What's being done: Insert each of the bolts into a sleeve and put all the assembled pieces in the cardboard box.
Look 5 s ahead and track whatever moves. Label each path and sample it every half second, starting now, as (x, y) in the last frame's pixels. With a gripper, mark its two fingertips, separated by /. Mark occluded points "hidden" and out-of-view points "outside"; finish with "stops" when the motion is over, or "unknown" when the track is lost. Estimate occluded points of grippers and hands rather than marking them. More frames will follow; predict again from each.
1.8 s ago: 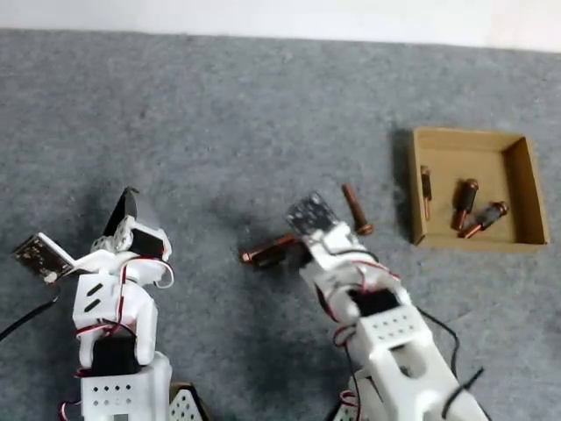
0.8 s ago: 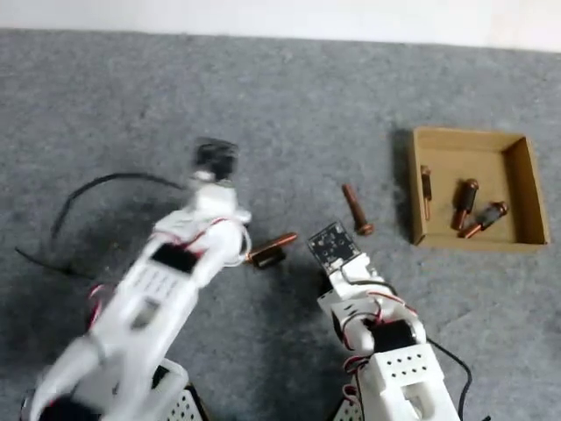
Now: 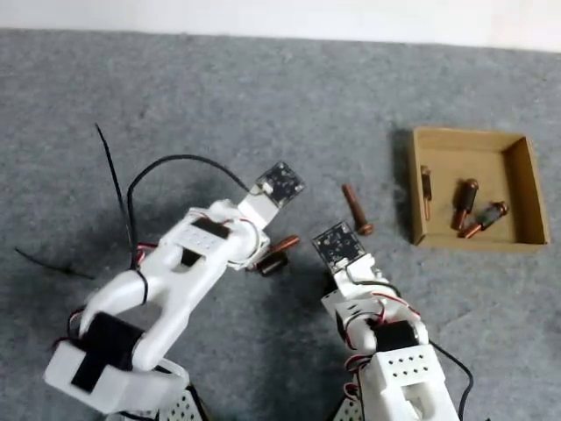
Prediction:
copper bolt: (273, 253) (273, 253) (272, 252) (272, 251) hidden (193, 246) (181, 232) (182, 234) (182, 231) (182, 228) (180, 215)
black sleeve: (273, 264) (273, 265) (281, 274) (289, 283) stops
left gripper: (249, 253)/(257, 261) (249, 247)/(260, 261) (256, 249)/(268, 267) (259, 248)/(272, 270) (254, 252)/(259, 261) (179, 241)/(181, 252) (166, 228)/(181, 236) (158, 229)/(201, 214) (164, 245)/(203, 227) (165, 241)/(199, 218) (167, 223)/(192, 206)

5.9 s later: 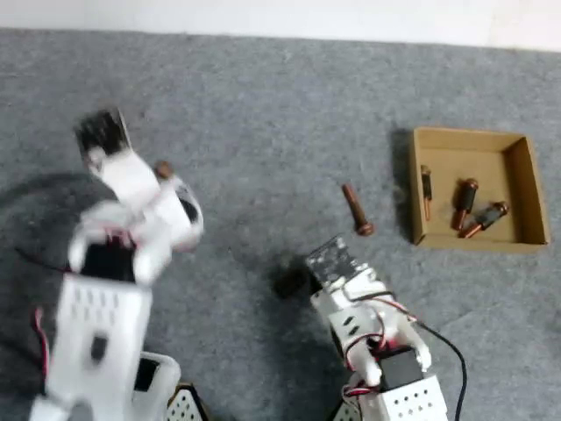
copper bolt: (177, 191) (207, 206) (224, 203) (240, 198) (252, 211) (249, 216) (249, 219) (258, 228) (263, 232) (273, 236) (287, 243)
black sleeve: hidden (280, 251) (279, 248) (278, 246) (279, 246) (281, 246) (283, 245) (284, 245) (284, 246) (287, 246) (292, 246)
left gripper: (170, 189)/(179, 182) (203, 204)/(213, 199) (221, 203)/(233, 198) (235, 200)/(249, 193) (246, 211)/(261, 204) (242, 216)/(257, 209) (242, 218)/(256, 212) (249, 227)/(264, 220) (252, 229)/(268, 224) (257, 232)/(278, 228) (245, 227)/(273, 218)
right gripper: (314, 272)/(328, 263) (283, 260)/(298, 248) (270, 252)/(285, 239) (269, 250)/(284, 237) (270, 250)/(285, 236) (271, 249)/(286, 235) (272, 249)/(288, 235) (273, 249)/(288, 235) (274, 250)/(289, 236) (276, 249)/(291, 235) (279, 248)/(294, 234)

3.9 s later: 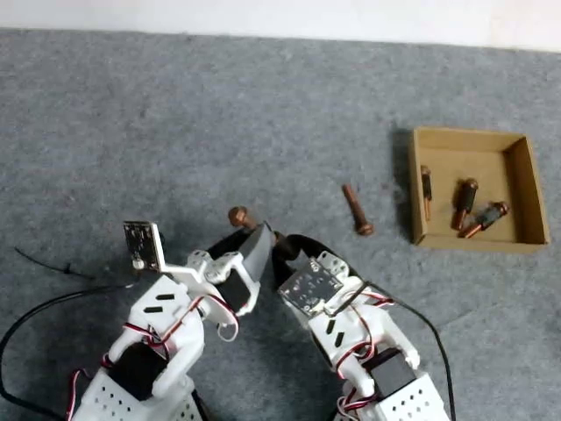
copper bolt: (261, 232) (271, 235) (283, 241) (300, 250) (329, 237) (417, 218) hidden hidden hidden (443, 210) (443, 210)
black sleeve: (284, 246) (286, 246) (290, 246) (296, 246) (325, 232) (417, 214) hidden hidden hidden (445, 204) (445, 204)
left gripper: (251, 229)/(266, 223) (256, 231)/(276, 227) (252, 230)/(278, 224) (216, 211)/(252, 192) (222, 208)/(261, 194) (225, 209)/(265, 197) (224, 211)/(265, 200) stops
right gripper: (273, 250)/(288, 236) (276, 249)/(291, 235) (278, 248)/(293, 235) (280, 248)/(296, 232) (310, 232)/(330, 220) (403, 205)/(427, 204) (429, 203)/(449, 204) (439, 202)/(457, 204) (392, 206)/(413, 204) (345, 209)/(368, 203) (349, 215)/(365, 209)

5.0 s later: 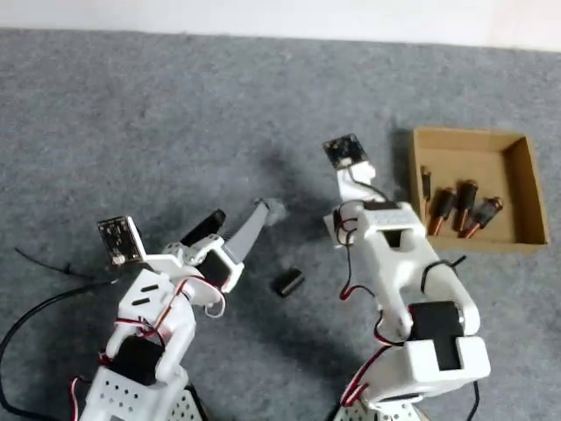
left gripper: (222, 212)/(264, 202) (207, 209)/(247, 194) (193, 205)/(231, 187) (178, 202)/(214, 179) (178, 200)/(214, 178) (178, 200)/(214, 177) (180, 201)/(218, 179) (206, 219)/(249, 204) (234, 239)/(275, 229) (241, 242)/(270, 233) (240, 244)/(258, 236)
right gripper: (349, 215)/(365, 209) (320, 224)/(335, 218) (291, 234)/(304, 227) (262, 243)/(274, 236) (273, 279)/(287, 261) (280, 291)/(291, 274) (291, 271)/(301, 260) (309, 262)/(320, 254) (320, 267)/(333, 260) (321, 271)/(333, 264) (322, 275)/(334, 268)

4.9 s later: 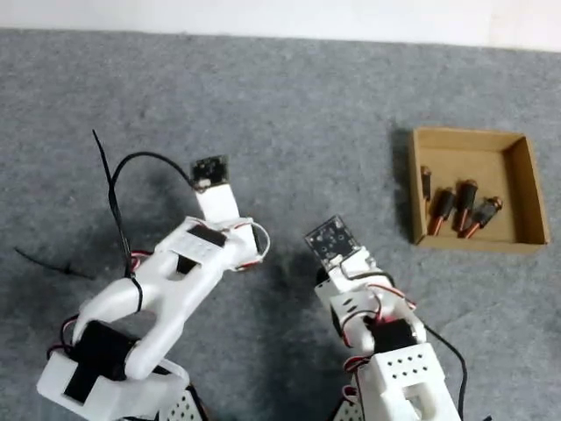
copper bolt: hidden hidden (170, 242) (170, 242) (171, 241) (172, 237) (169, 239) (190, 236) (220, 228) (228, 230) (238, 223)
black sleeve: hidden hidden hidden hidden hidden hidden hidden hidden (302, 258) (280, 264) (268, 265)
left gripper: (247, 245)/(266, 235) (211, 241)/(229, 241) (174, 237)/(192, 246) (148, 239)/(199, 220) (149, 256)/(194, 220) (152, 258)/(175, 225) (154, 242)/(164, 226) (178, 227)/(187, 218) (207, 216)/(218, 208) (213, 217)/(226, 207) (221, 211)/(236, 201)
right gripper: (322, 275)/(334, 268) (322, 275)/(334, 268) (322, 276)/(335, 269) (323, 276)/(335, 269) (323, 278)/(335, 271) (323, 279)/(335, 272) (323, 279)/(335, 272) (311, 270)/(326, 262) (291, 261)/(309, 250) (270, 266)/(286, 252) (258, 267)/(273, 252)

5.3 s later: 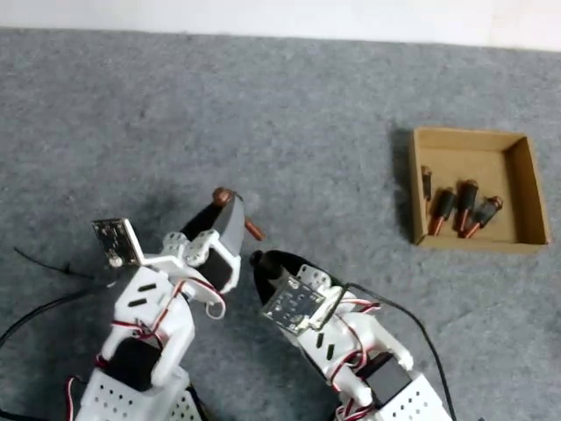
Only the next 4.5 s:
copper bolt: (238, 214) (237, 223) (248, 234) (273, 256) (295, 258) (333, 238) (408, 210) hidden hidden hidden
black sleeve: (266, 266) (271, 261) (273, 259) (277, 261) (293, 255) (330, 234) (407, 206) hidden hidden hidden
left gripper: (221, 203)/(237, 194) (217, 209)/(232, 199) (229, 221)/(245, 213) (253, 244)/(272, 238) (256, 251)/(303, 256) (175, 205)/(219, 175) (174, 197)/(202, 177) stops
right gripper: (256, 268)/(272, 252) (260, 261)/(276, 246) (262, 262)/(278, 247) (268, 264)/(284, 249) (277, 254)/(296, 238) (316, 231)/(336, 218) (418, 189)/(441, 187) (465, 175)/(484, 177) (478, 169)/(498, 173) (478, 167)/(503, 171)

